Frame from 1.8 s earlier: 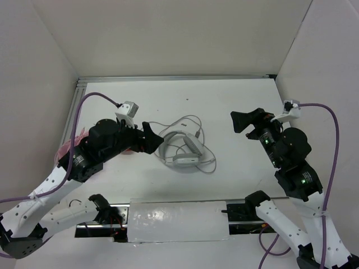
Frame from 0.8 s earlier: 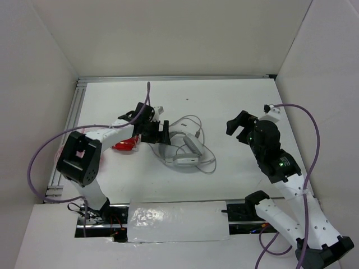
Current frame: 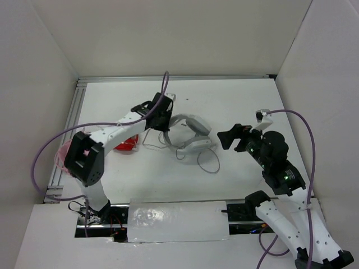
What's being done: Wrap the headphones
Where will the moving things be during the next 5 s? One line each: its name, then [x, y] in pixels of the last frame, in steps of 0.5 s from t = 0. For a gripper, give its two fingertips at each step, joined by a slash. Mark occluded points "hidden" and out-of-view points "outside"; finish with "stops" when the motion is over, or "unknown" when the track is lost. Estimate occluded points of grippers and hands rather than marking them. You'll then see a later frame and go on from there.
white headphones: [188, 134] [185, 99] [182, 84] [171, 84] [162, 99] [166, 139] [175, 153] [184, 158] [191, 135] [198, 112] [195, 98]
grey headphone cable: [182, 147] [184, 142] [185, 138] [182, 134] [187, 132] [208, 135] [203, 135] [199, 137] [196, 138] [192, 140] [190, 139]
left gripper: [166, 131]/[168, 129] [160, 107]/[160, 103] [155, 97]/[154, 92] [146, 98]/[144, 93] [139, 110]/[139, 105] [142, 141]/[144, 136] [152, 151]/[154, 147] [161, 152]/[163, 148] [165, 122]/[167, 118] [169, 93]/[171, 89] [164, 74]/[166, 70]
right gripper: [218, 135]/[235, 150] [188, 150]/[202, 144] [163, 153]/[175, 140] [157, 153]/[164, 145] [187, 144]/[189, 141] [239, 114]/[241, 112] [217, 105]/[219, 103] [202, 99]/[205, 95] [191, 117]/[197, 105] [181, 135]/[189, 116] [174, 136]/[186, 122]

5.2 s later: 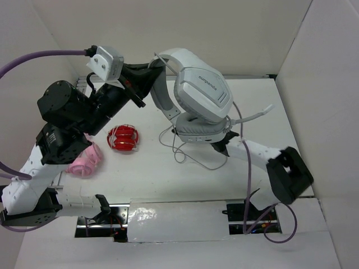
white headphones: [192, 96] [190, 92] [190, 85] [191, 66] [194, 68] [183, 49] [165, 53] [163, 80] [162, 64] [155, 57] [159, 61]
grey headphone cable: [189, 139] [188, 139] [186, 137] [181, 127] [181, 128] [180, 122] [182, 128] [185, 131] [180, 128] [189, 126] [192, 122]
left gripper: [160, 71]/[163, 67] [156, 72]/[158, 68] [155, 71]/[157, 66] [153, 54]/[156, 49] [155, 55]/[158, 50] [143, 46]/[145, 41] [141, 63]/[143, 59] [141, 87]/[142, 83] [138, 74]/[138, 69] [127, 65]/[127, 60] [132, 68]/[133, 64]
right gripper: [172, 131]/[187, 124] [222, 68]/[235, 86] [223, 78]/[238, 99] [183, 156]/[196, 155] [165, 142]/[176, 143] [175, 149]/[179, 147] [197, 149]/[200, 148] [207, 137]/[211, 136] [194, 143]/[197, 141] [213, 138]/[216, 136] [225, 129]/[228, 127]

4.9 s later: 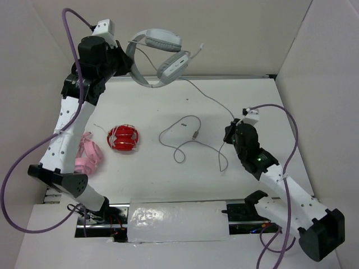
white headphones: [159, 58] [161, 82] [180, 102] [194, 123] [193, 141] [194, 133] [197, 115] [196, 104] [202, 99] [201, 90] [202, 92]
grey headphone cable: [193, 122] [186, 129] [187, 128] [188, 123] [197, 122] [188, 123] [179, 119] [177, 111] stops
left gripper: [131, 66]/[132, 62] [138, 88]/[140, 85] [157, 105]/[160, 102] [171, 122]/[174, 119] [170, 131]/[173, 128] [174, 113]/[177, 110] [175, 86]/[178, 82] [172, 71]/[175, 66] [180, 69]/[182, 65] [176, 63]/[178, 59] [177, 65]/[179, 62]
right gripper: [226, 129]/[229, 127] [216, 128]/[220, 127] [201, 104]/[204, 102] [203, 89]/[205, 87] [217, 89]/[220, 87] [204, 94]/[206, 91] [202, 102]/[204, 99] [203, 116]/[206, 114] [205, 131]/[213, 132] [190, 144]/[207, 152] [177, 139]/[195, 145]

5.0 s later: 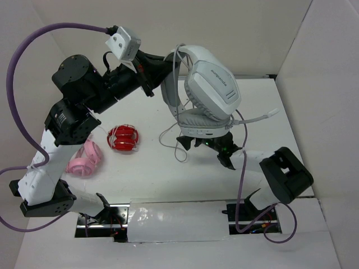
white headphones: [202, 92] [201, 94] [201, 62] [181, 59] [178, 89] [186, 116] [195, 136] [196, 135] [195, 119] [196, 114] [195, 133]
grey headphone cable: [178, 112] [177, 112] [179, 110] [179, 120] [184, 128] [194, 131] [201, 134] [202, 135] [205, 129] [207, 127] [204, 129]
left gripper: [177, 66]/[179, 62] [177, 67]/[179, 63] [171, 51]/[174, 46] [156, 59]/[157, 54] [155, 89]/[157, 85] [164, 114]/[167, 110] [173, 126]/[177, 122] [174, 124]/[178, 120] [174, 113]/[178, 109] [175, 110]/[179, 107] [176, 119]/[180, 115]
right gripper: [177, 138]/[195, 145] [165, 118]/[182, 102] [170, 158]/[175, 153] [185, 164]/[188, 162] [205, 139]/[208, 137] [217, 117]/[220, 115] [211, 108]/[213, 106] [207, 102]/[209, 100] [218, 91]/[221, 89] [223, 88]/[226, 86] [212, 94]/[215, 92]

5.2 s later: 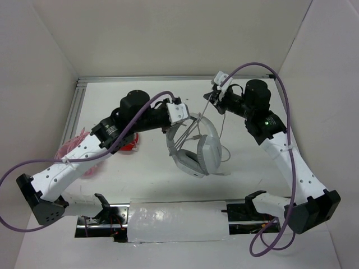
white headphones: [195, 145] [194, 149] [193, 119] [195, 71] [195, 79] [196, 102] [198, 121] [196, 142] [198, 141] [205, 116] [201, 81]
grey headphone cable: [202, 131] [190, 127] [182, 119] [182, 107] [188, 114] [197, 122] [204, 127] [202, 132] [193, 125] [191, 110] [186, 93]
left gripper: [177, 125]/[180, 121] [186, 112]/[188, 107] [180, 93]/[182, 89] [171, 68]/[174, 65] [176, 82]/[179, 79] [177, 101]/[181, 98] [176, 111]/[179, 108] [182, 122]/[185, 118] [190, 112]/[193, 108] [190, 87]/[192, 83] [176, 65]/[178, 61]
right gripper: [204, 97]/[206, 95] [191, 102]/[193, 100] [184, 121]/[185, 119] [179, 148]/[181, 146] [199, 139]/[202, 137] [223, 122]/[226, 120] [229, 111]/[231, 109] [216, 105]/[218, 103] [202, 109]/[204, 106] [185, 124]/[187, 121] [176, 144]/[177, 142]

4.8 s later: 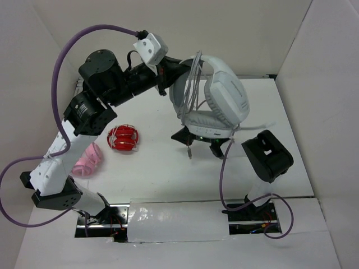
white headphones: [210, 96] [187, 63] [180, 96] [194, 125] [200, 137] [200, 143] [202, 134] [187, 116] [167, 102] [148, 95] [157, 110]
grey headphone cable: [191, 98] [180, 88] [181, 109] [187, 122] [192, 128] [192, 133] [191, 126] [176, 110] [158, 101] [139, 97] [147, 110]
left gripper: [187, 69]/[189, 66] [161, 62]/[163, 58] [158, 97]/[161, 94] [171, 122]/[174, 119] [176, 131]/[179, 128] [176, 133]/[179, 129] [178, 121]/[182, 117] [163, 106]/[165, 102] [143, 99]/[145, 95] [126, 97]/[127, 93] [136, 112]/[137, 108]
right gripper: [171, 138]/[173, 136] [184, 151]/[186, 149] [204, 131]/[206, 129] [203, 111]/[206, 109] [199, 104]/[201, 102] [194, 112]/[196, 110] [193, 121]/[196, 119] [211, 118]/[221, 122] [217, 117]/[231, 122] [218, 121]/[233, 126] [220, 128]/[236, 134]

